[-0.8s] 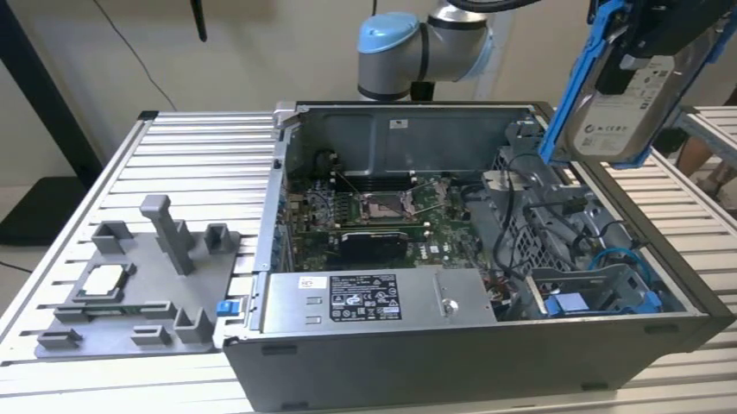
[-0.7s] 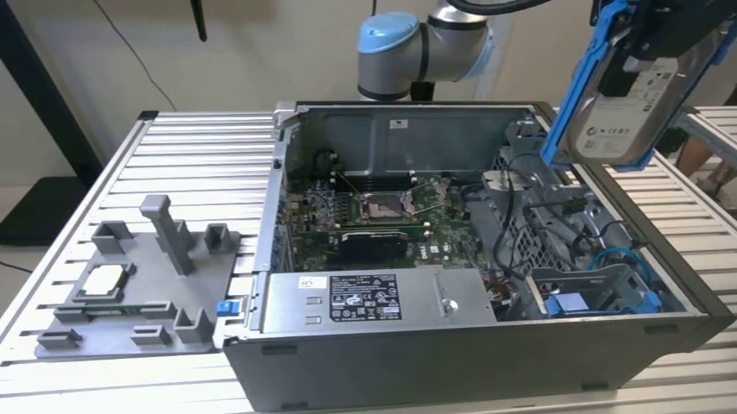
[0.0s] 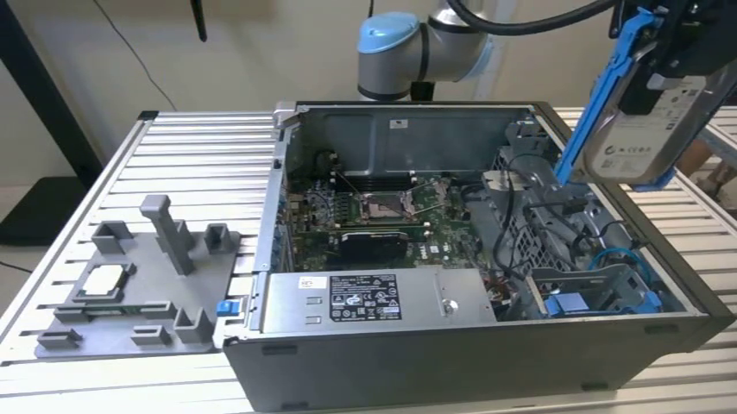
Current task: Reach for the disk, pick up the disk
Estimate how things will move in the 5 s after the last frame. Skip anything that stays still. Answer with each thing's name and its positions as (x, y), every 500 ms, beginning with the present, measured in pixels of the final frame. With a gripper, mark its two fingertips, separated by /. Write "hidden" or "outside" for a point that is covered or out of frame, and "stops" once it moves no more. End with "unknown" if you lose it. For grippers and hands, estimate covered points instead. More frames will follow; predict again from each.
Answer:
hard disk in blue caddy: (656, 105) (673, 118) (688, 133) (695, 148) (677, 161) (664, 171) (653, 180) (650, 185) (646, 190) (642, 195) (640, 198)
gripper: (640, 118)/(640, 118) (655, 132)/(655, 132) (672, 147)/(672, 147) (681, 163)/(681, 163) (668, 174)/(668, 174) (654, 183)/(654, 183) (648, 191)/(648, 191) (647, 197)/(647, 197) (642, 201)/(642, 201) stops

